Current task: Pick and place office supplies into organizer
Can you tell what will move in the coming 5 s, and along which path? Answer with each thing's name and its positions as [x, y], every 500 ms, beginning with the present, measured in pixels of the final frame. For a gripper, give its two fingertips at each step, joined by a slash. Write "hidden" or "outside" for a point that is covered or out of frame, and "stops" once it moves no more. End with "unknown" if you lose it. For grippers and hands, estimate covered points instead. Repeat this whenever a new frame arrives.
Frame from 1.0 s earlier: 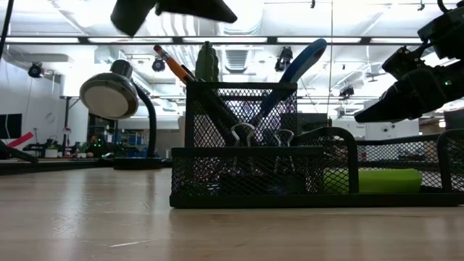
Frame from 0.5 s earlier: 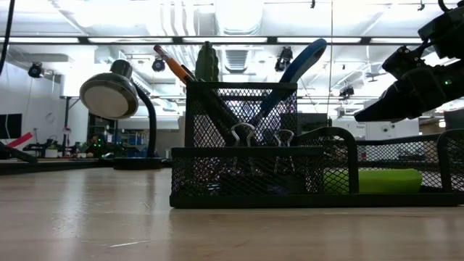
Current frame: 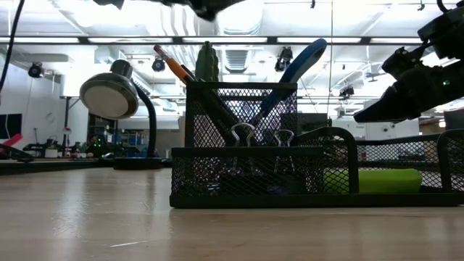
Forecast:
robot's left gripper: outside outside [138, 29]/[138, 29] [121, 64]/[121, 64] [113, 68]/[113, 68] [114, 76]/[114, 76] [112, 72]/[112, 72] [108, 65]/[108, 65] stops
robot's right gripper: [353, 120]/[353, 120] [350, 115]/[350, 115] [342, 88]/[342, 88] [342, 90]/[342, 90] [342, 88]/[342, 88] [361, 61]/[361, 61] [368, 61]/[368, 61] stops

